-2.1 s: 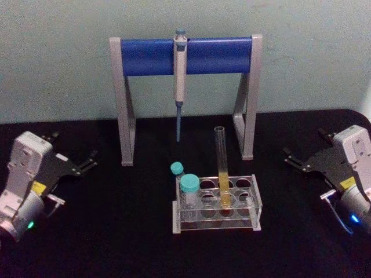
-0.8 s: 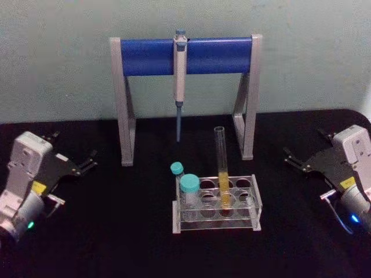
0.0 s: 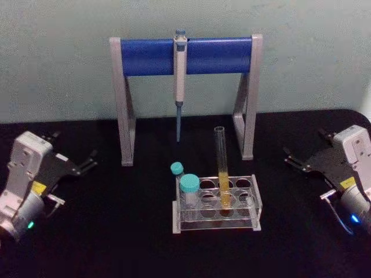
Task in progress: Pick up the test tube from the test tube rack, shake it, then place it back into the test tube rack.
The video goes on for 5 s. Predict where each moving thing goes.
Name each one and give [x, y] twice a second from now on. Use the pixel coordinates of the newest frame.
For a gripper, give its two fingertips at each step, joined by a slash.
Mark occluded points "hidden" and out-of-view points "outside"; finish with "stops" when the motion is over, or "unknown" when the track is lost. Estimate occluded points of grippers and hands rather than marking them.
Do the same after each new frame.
robot's right gripper: [288, 148]/[321, 130] [288, 148]/[321, 130] [273, 153]/[305, 134] [246, 162]/[274, 142] [220, 170]/[244, 148] [209, 164]/[232, 143] [204, 161]/[227, 141] [205, 160]/[227, 142] [211, 155]/[222, 146] [215, 153]/[220, 148] [216, 149]/[221, 144]

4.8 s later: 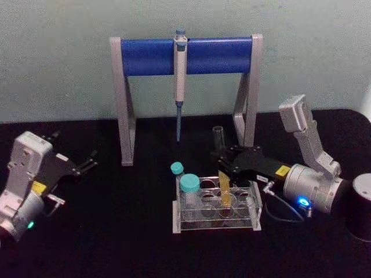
glass test tube with yellow liquid: [222, 169] [228, 155] [231, 139] [228, 125] [235, 126] [241, 132] [227, 131] [227, 125] [235, 122] [232, 125] [225, 132]
robot's right gripper: [215, 152]/[220, 147] [222, 144]/[227, 138] [227, 124]/[233, 118] [222, 111]/[228, 105] [233, 107]/[239, 101] [238, 129]/[244, 123] [214, 127]/[220, 121] [225, 108]/[231, 103] [229, 107]/[235, 102] [242, 111]/[248, 106] [236, 135]/[242, 129]

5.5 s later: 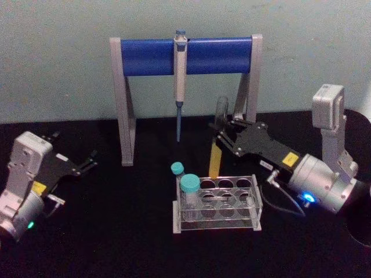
glass test tube with yellow liquid: [218, 138] [225, 123] [231, 118] [237, 120] [246, 136] [222, 152] [224, 135] [228, 121] [231, 120] [232, 121] [230, 127]
robot's right gripper: [213, 123]/[219, 118] [219, 104]/[225, 99] [226, 104]/[232, 99] [231, 106]/[237, 101] [241, 120]/[248, 115] [216, 137]/[223, 131] [208, 118]/[215, 112] [224, 106]/[230, 102] [227, 106]/[233, 101] [227, 107]/[234, 102] [225, 113]/[232, 108]

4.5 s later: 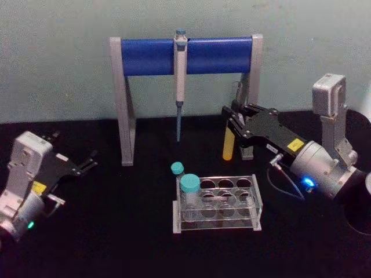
glass test tube with yellow liquid: [232, 121] [230, 127] [231, 142] [232, 148] [230, 155] [229, 161] [228, 167] [227, 172] [227, 173] [224, 171] [223, 170]
robot's right gripper: [227, 107]/[234, 102] [225, 113]/[232, 108] [227, 128]/[233, 123] [227, 133]/[234, 128] [228, 136]/[234, 131] [226, 144]/[232, 139] [223, 152]/[230, 147] [222, 157]/[228, 153] [222, 158]/[228, 153] [216, 162]/[232, 149] [212, 166]/[237, 146]

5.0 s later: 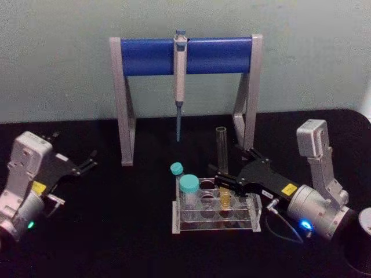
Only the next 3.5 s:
robot's right gripper: [212, 166]/[237, 146] [227, 170]/[253, 149] [267, 158]/[300, 143] [272, 169]/[305, 159] [266, 177]/[298, 166] stops

